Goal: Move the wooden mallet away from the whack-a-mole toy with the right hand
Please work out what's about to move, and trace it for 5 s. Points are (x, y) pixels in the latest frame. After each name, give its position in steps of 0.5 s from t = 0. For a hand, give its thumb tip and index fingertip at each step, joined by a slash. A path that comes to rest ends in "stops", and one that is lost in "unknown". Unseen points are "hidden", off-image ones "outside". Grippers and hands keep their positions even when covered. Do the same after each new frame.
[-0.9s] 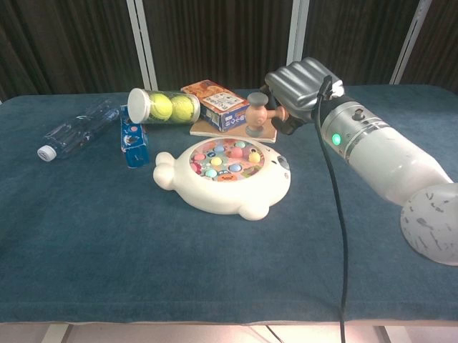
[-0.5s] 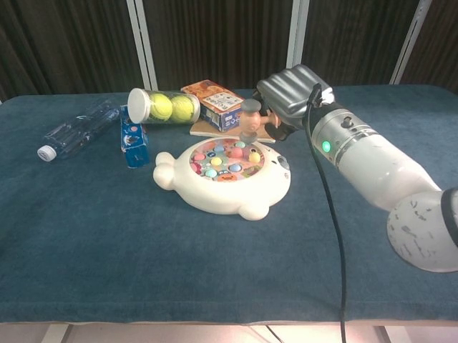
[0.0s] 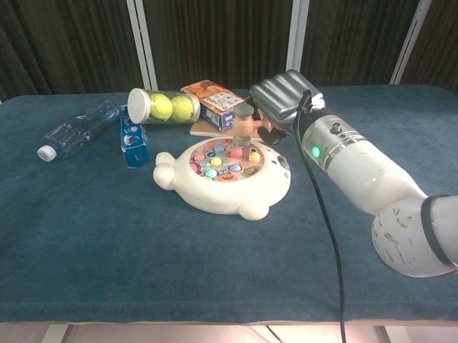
small wooden toy mallet: (254, 125) (254, 135) (263, 122) (274, 129) (278, 129) (332, 136) (384, 152) (383, 168) (387, 173) stops
five-fingered robot hand: (260, 131)/(255, 116) (260, 140)/(255, 126) (268, 128)/(264, 114) (280, 135)/(276, 120) (283, 136)/(279, 121) (336, 143)/(333, 129) (385, 159)/(386, 145) (386, 176)/(386, 161) (390, 182)/(387, 164) (393, 185)/(388, 162) (398, 181)/(393, 155)

